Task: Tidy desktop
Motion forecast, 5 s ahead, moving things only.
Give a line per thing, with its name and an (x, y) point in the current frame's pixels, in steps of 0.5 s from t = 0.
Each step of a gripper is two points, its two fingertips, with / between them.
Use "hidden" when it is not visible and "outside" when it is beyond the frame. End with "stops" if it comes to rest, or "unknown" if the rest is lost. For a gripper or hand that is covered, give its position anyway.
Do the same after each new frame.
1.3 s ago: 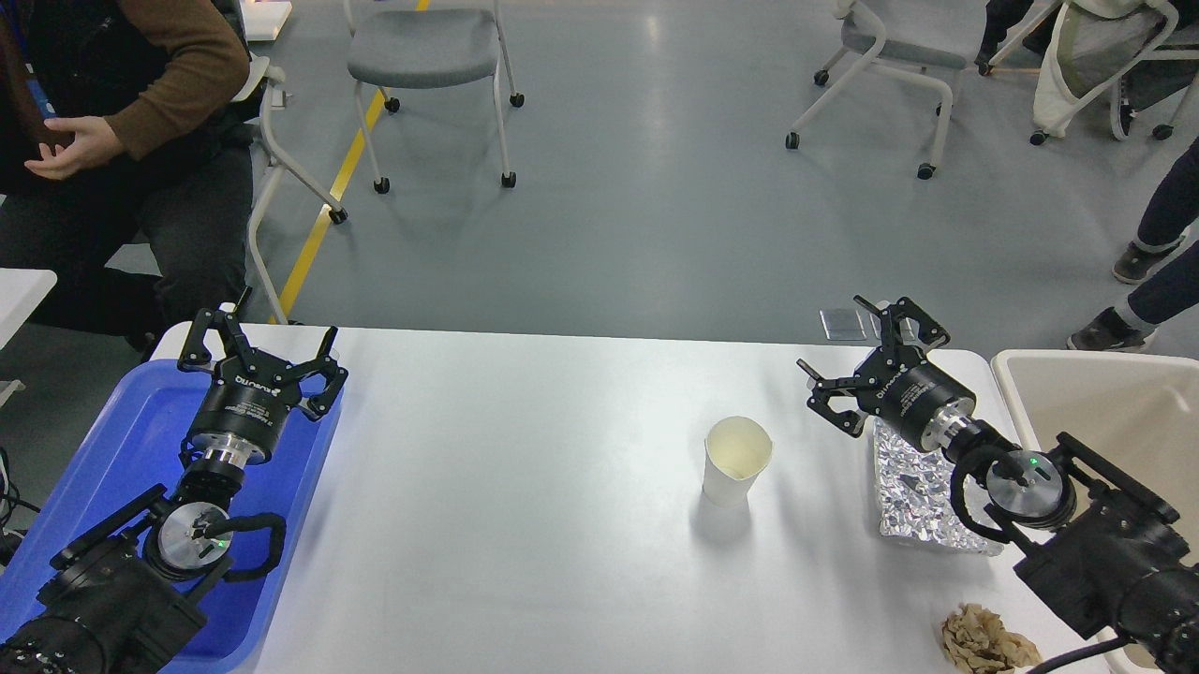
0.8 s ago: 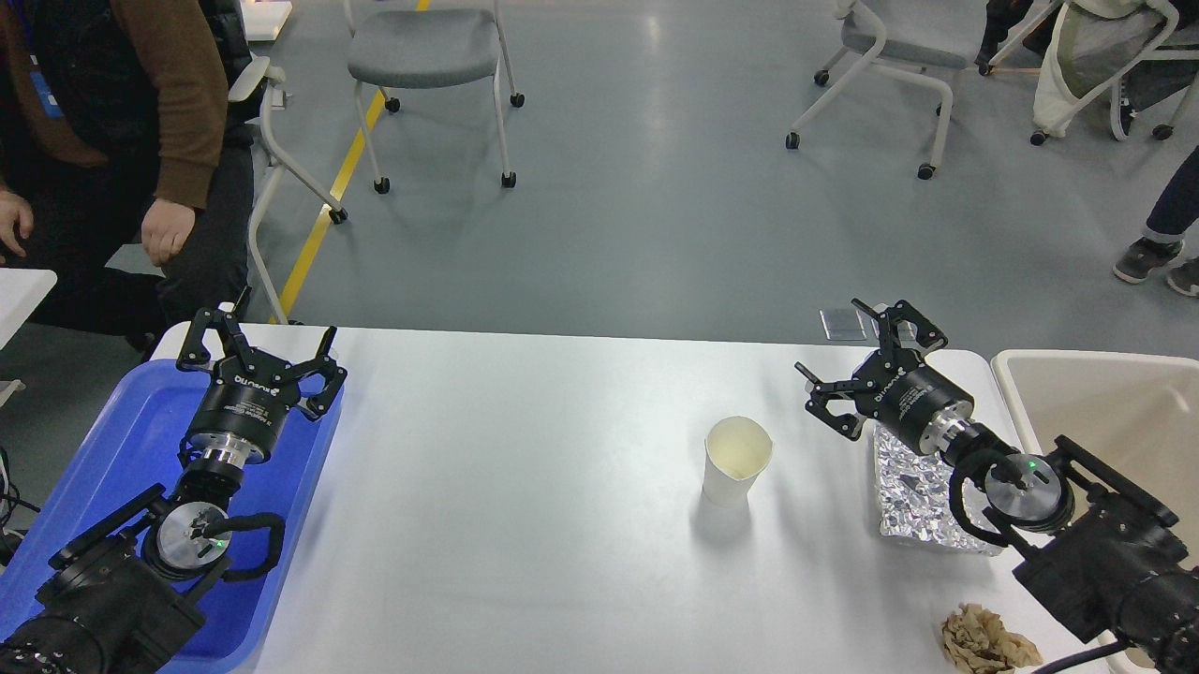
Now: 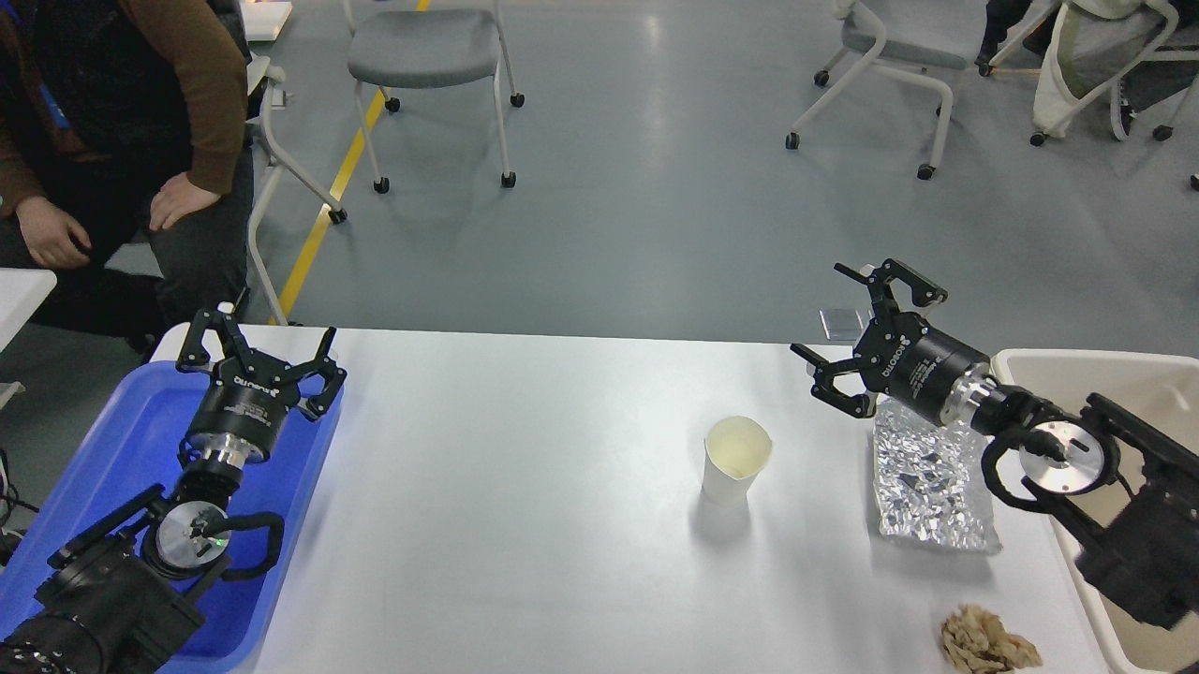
white paper cup: (734, 459) (734, 459) (734, 459) (734, 459) (734, 459) (734, 459) (737, 456) (755, 438) (799, 388) (909, 279) (1061, 218)
robot's right gripper: (829, 252)/(791, 326) (759, 309)/(784, 373) (729, 384)/(784, 417) (705, 418)/(764, 441) (712, 429)/(772, 450) (709, 432)/(764, 451) (722, 436)/(733, 440) (740, 431)/(740, 431) (806, 371)/(806, 371) (912, 264)/(912, 264) (1100, 191)/(1100, 191)

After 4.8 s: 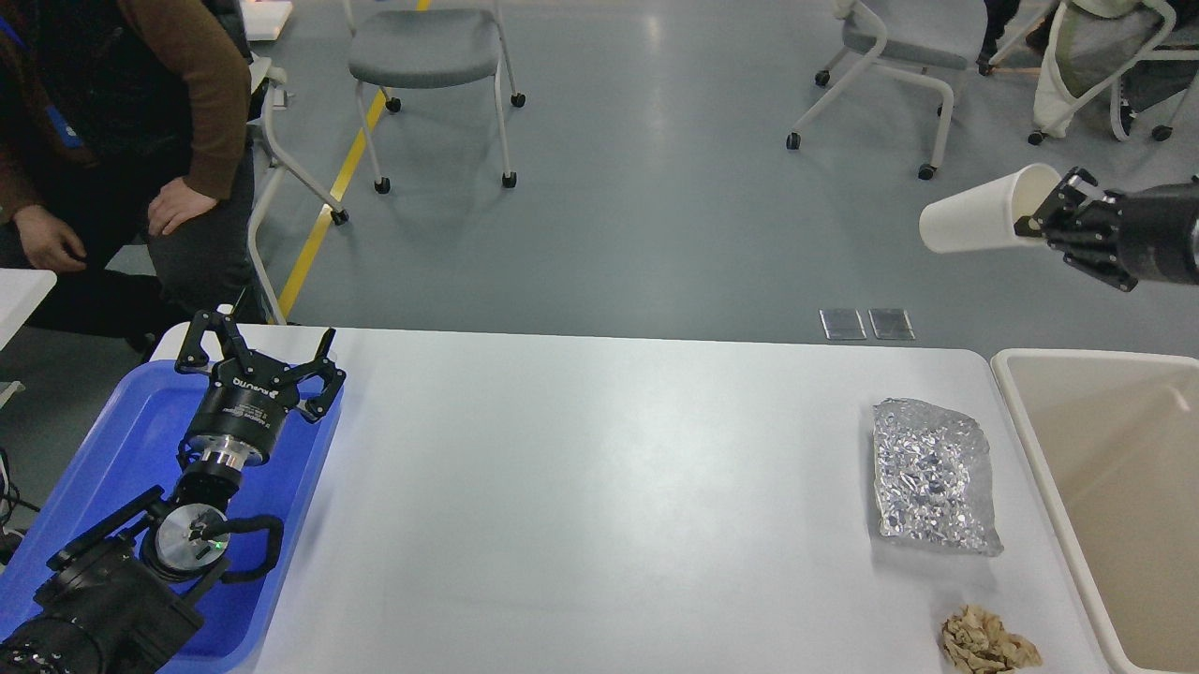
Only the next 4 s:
white paper cup: (989, 210) (1162, 245) (1195, 367) (1191, 461) (1190, 492) hidden hidden hidden hidden
robot's right gripper: (1019, 192)/(1019, 192) outside outside outside outside outside/(1194, 561) (1133, 357)/(1076, 416) (1011, 182)/(939, 247) (842, 173)/(775, 235)

